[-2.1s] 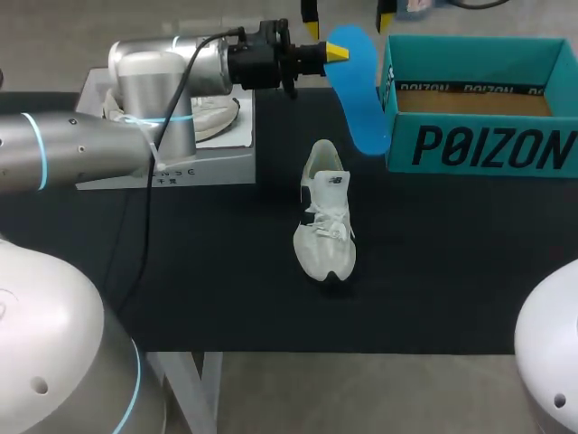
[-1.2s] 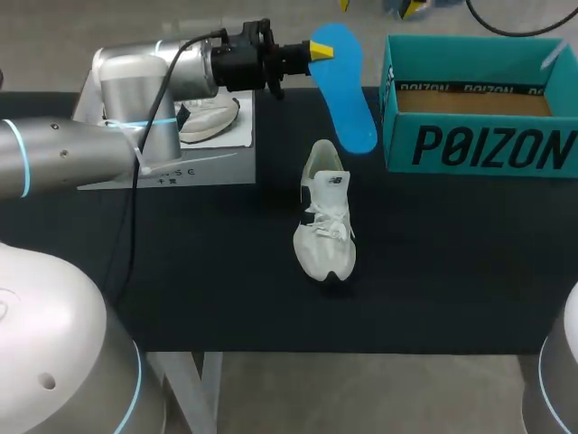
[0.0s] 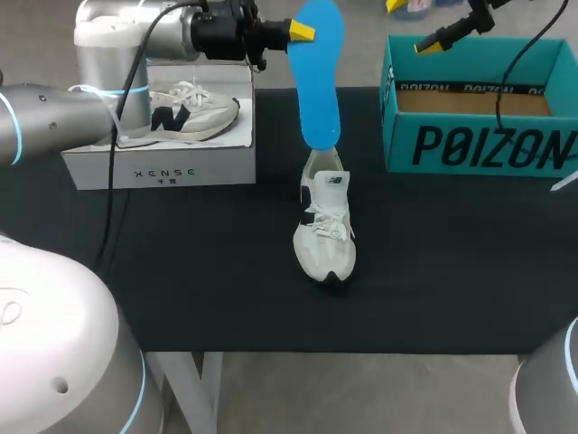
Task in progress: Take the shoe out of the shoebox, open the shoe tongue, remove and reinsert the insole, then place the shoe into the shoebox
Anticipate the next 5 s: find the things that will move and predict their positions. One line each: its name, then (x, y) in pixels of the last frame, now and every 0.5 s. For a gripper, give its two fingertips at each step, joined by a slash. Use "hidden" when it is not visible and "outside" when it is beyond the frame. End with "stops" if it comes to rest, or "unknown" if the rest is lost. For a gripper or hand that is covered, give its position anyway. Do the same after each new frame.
blue and black insole: (317, 70) (317, 71) (319, 60) (317, 46) (317, 31) (318, 27) (320, 24) (332, 21) (347, 20) (353, 22) (357, 23)
robot's left gripper: (313, 39)/(313, 37) (311, 39)/(311, 38) (312, 29)/(312, 29) (310, 25)/(310, 25) (313, 25)/(313, 27) (314, 26)/(314, 29) (316, 31)/(316, 34) (330, 29)/(331, 32) (344, 34)/(344, 37) (349, 33)/(349, 36) (340, 29)/(338, 54)
robot's right gripper: (388, 10)/(414, 48) (397, 12)/(418, 52) (399, 13)/(420, 53) (406, 14)/(427, 56) (410, 17)/(430, 60) (413, 7)/(429, 56) outside/(417, 48) (384, 1)/(395, 49) (368, 14)/(375, 41) (361, 25)/(363, 35) (366, 28)/(367, 31)

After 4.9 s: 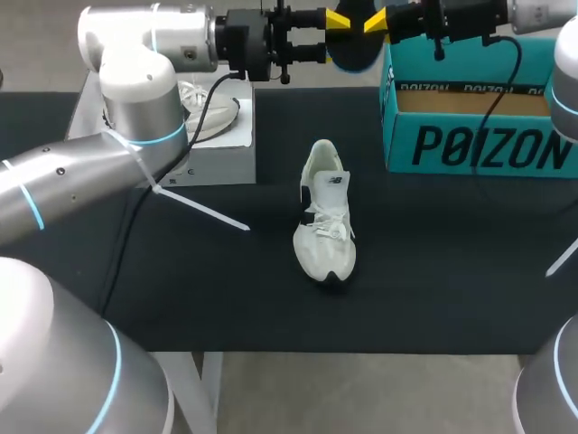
blue and black insole: (354, 24) (368, 18) (366, 9) (368, 9) (367, 8) (366, 6) (363, 8) (352, 25) (341, 42) (342, 68) (335, 91)
robot's left gripper: (348, 28)/(347, 46) (280, 38)/(267, 84) (195, 89)/(175, 128) (151, 88)/(138, 129) (155, 95)/(139, 136) stops
robot's right gripper: (364, 29)/(365, 31) (378, 21)/(379, 23) (376, 3)/(376, 5) (380, 3)/(380, 5) (381, 2)/(381, 4) (382, 2)/(382, 5) outside (362, 2)/(363, 3) (349, 56)/(349, 56) (352, 90)/(353, 90) (344, 114)/(344, 114)

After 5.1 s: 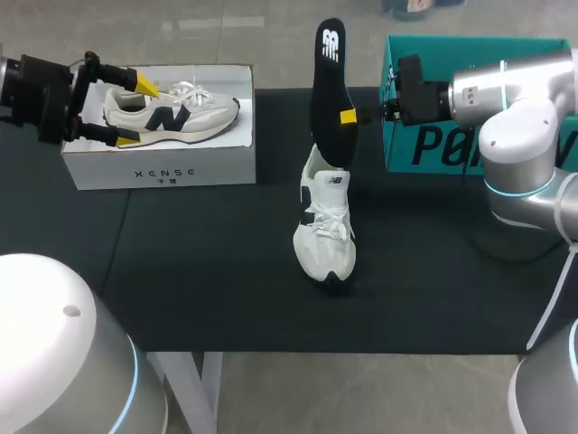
blue and black insole: (332, 96) (327, 111) (326, 130) (328, 147) (328, 159) (326, 166) (327, 170) (326, 175) (327, 192) (327, 196) (326, 206)
robot's right gripper: (341, 119)/(342, 119) (335, 131)/(336, 131) (334, 151)/(335, 151) (333, 174)/(334, 174) (330, 160)/(336, 162) (329, 175)/(330, 175) (327, 160)/(332, 161) (326, 159)/(327, 159) (328, 175)/(331, 176) (330, 147)/(331, 148) (329, 171)/(330, 171)

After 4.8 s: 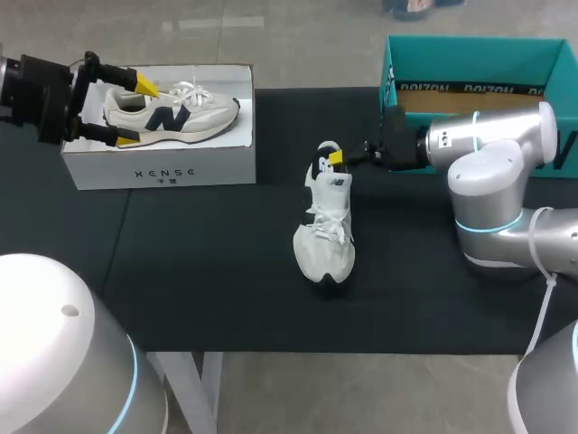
blue and black insole: (326, 203) (326, 211) (329, 212) (333, 212) (333, 214) (333, 215) (333, 215) (333, 215) (333, 215) hidden hidden
robot's right gripper: (329, 159)/(330, 160) (329, 175)/(330, 175) (323, 168)/(334, 172) (323, 150)/(345, 156) (332, 145)/(360, 151) (343, 137)/(354, 140) (349, 136)/(349, 136) (342, 146)/(342, 146) (331, 165)/(331, 165) (333, 176)/(333, 176) (328, 184)/(328, 184)

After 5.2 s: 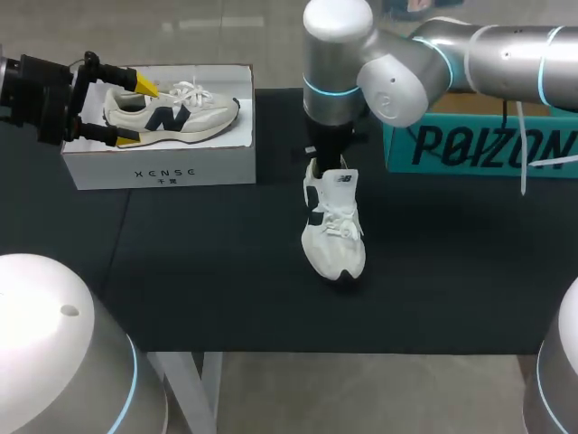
robot's right gripper: (327, 176)/(327, 176) (332, 188)/(332, 188) (326, 176)/(326, 176) (330, 184)/(331, 184) (329, 181)/(329, 181) (327, 183)/(336, 182) (320, 189)/(350, 184) (315, 190)/(357, 182) (315, 191)/(357, 183) (315, 196)/(357, 188) (313, 203)/(356, 195)

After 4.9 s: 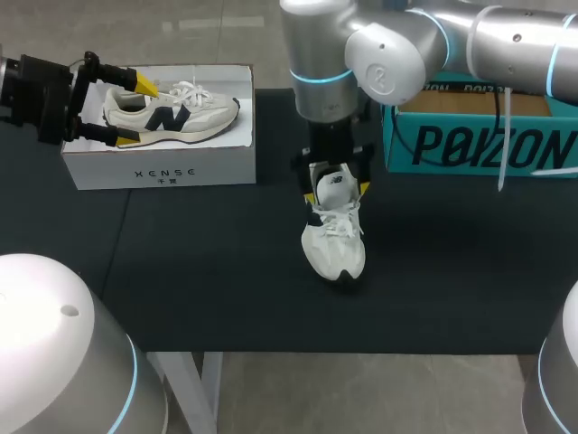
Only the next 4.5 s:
robot's right gripper: (315, 202)/(357, 194) (320, 196)/(343, 192) (339, 188)/(339, 188) (339, 189)/(339, 189) (334, 181)/(334, 181) (335, 192)/(335, 192) (321, 148)/(321, 148) (325, 144)/(325, 144) (329, 135)/(329, 135) (332, 137)/(330, 125)

